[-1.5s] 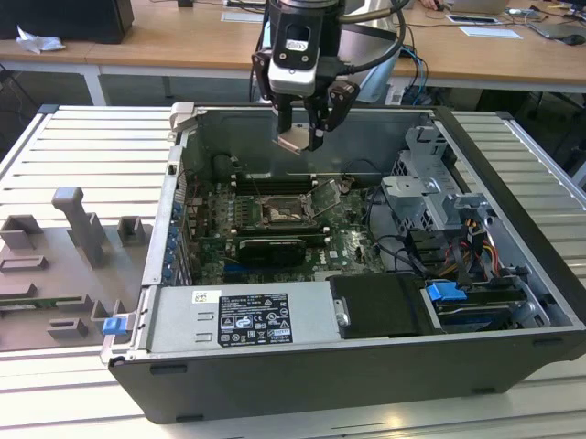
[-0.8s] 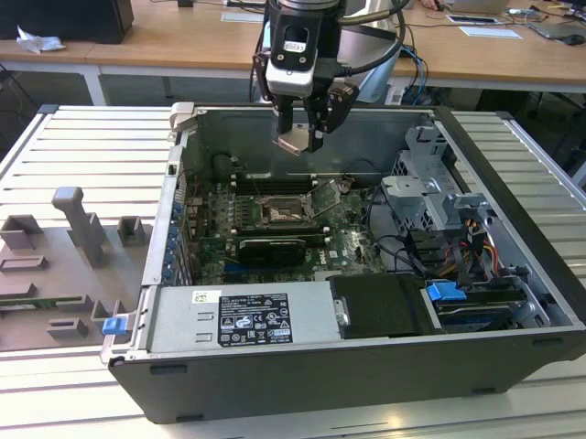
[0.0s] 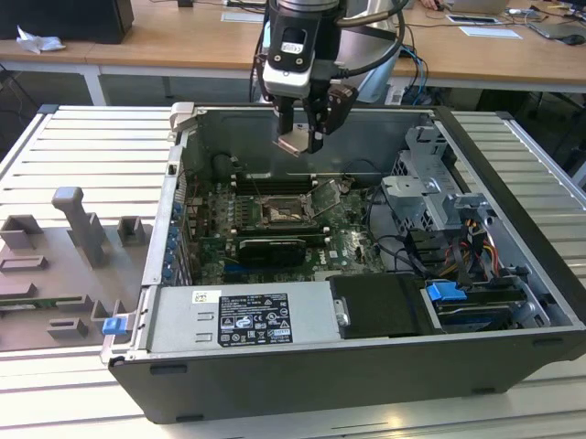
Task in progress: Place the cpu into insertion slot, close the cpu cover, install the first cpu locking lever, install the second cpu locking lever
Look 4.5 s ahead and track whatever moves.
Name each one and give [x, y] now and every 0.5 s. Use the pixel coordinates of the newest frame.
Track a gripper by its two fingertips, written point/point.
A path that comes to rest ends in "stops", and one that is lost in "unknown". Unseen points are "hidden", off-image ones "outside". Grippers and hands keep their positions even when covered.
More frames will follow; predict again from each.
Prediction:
square silver cpu: [294, 142] [293, 144] [293, 148] [292, 152] [292, 155] [292, 157] [292, 159] [292, 161] stops
gripper: [312, 152]/[288, 138] [311, 155]/[287, 139] [310, 158]/[287, 142] [310, 163]/[287, 147] [310, 165]/[288, 149] [309, 169]/[289, 151] [308, 171]/[290, 153] [307, 173]/[291, 154] [306, 176]/[293, 157] [305, 179]/[295, 159]

